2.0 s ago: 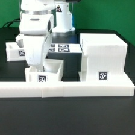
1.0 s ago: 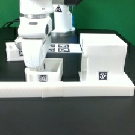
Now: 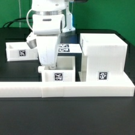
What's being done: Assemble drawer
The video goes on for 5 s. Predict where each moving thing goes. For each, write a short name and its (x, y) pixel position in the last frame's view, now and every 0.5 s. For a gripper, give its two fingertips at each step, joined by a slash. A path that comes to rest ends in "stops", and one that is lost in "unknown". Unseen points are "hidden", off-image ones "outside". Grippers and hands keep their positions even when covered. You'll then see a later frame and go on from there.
white drawer with knob: (58, 70) (64, 71) (66, 73) (66, 73) (66, 73) (65, 73) (65, 72) (66, 73) (69, 73) stops
gripper: (52, 67)/(52, 67) (55, 69)/(55, 68) (58, 70)/(58, 69) (59, 70)/(59, 69) (59, 70)/(59, 70) (59, 70)/(60, 70) (59, 71)/(59, 70) (60, 70)/(60, 70) (63, 71)/(63, 70) stops

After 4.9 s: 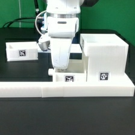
white drawer with knob: (69, 73) (70, 73) (70, 73) (71, 72) (71, 72) (72, 72) (72, 73) stops
gripper: (62, 70)/(62, 70) (63, 70)/(63, 70) (60, 71)/(60, 70) (60, 71)/(60, 70) (64, 71)/(64, 71) (65, 71)/(65, 71) (66, 72)/(66, 69) (68, 65)/(68, 58) (54, 59)/(54, 51) (42, 66)/(42, 58) (46, 72)/(46, 63)

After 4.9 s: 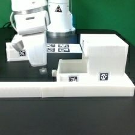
white drawer with knob: (72, 73) (74, 73) (75, 73) (76, 73) (76, 73) (76, 73) (76, 73) (77, 73) (78, 73) stops
gripper: (41, 72)/(42, 62) (50, 73)/(49, 64) (50, 75)/(49, 65) (51, 76)/(54, 66) (51, 77)/(54, 66) (52, 78)/(55, 68) (52, 78)/(55, 67) (52, 78)/(55, 67) (53, 78)/(58, 68) (53, 78)/(58, 68) (54, 78)/(59, 68)

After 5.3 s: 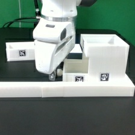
white drawer with knob: (78, 73) (78, 73) (78, 73) (78, 73) (78, 73) (78, 73) (78, 73) (78, 73) (78, 73) (78, 73) (86, 73)
gripper: (54, 78)/(62, 68) (54, 79)/(60, 68) (53, 78)/(57, 68) (54, 78)/(56, 67) (53, 77)/(57, 66) (52, 73)/(54, 60) (53, 73)/(55, 60) (52, 72)/(54, 59) (45, 73)/(48, 60) (59, 76)/(59, 62) (62, 76)/(61, 62)

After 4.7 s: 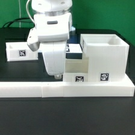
white drawer with knob: (78, 73) (91, 73) (94, 73) (94, 73) (97, 73) stops
gripper: (58, 76)/(58, 62) (72, 76)/(69, 62) (62, 76)/(61, 63) (65, 76)/(67, 62) (72, 74)/(73, 60) (47, 74)/(47, 60) (31, 53)/(35, 45) (30, 53)/(35, 45) (19, 55)/(33, 49) (18, 42)/(37, 39) (19, 43)/(39, 41)

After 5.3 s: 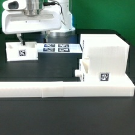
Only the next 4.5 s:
white drawer with knob: (22, 51) (22, 51) (22, 51) (22, 51) (23, 51) (28, 47) (37, 51) (39, 53) (49, 55) (53, 55)
gripper: (24, 45)/(42, 43) (27, 51)/(44, 50) (26, 52)/(41, 51) (32, 52)/(35, 51) (33, 52)/(34, 51) (38, 47)/(40, 47) (48, 49)/(49, 49) (47, 50)/(48, 50) (49, 52)/(50, 51) (45, 52)/(45, 52)

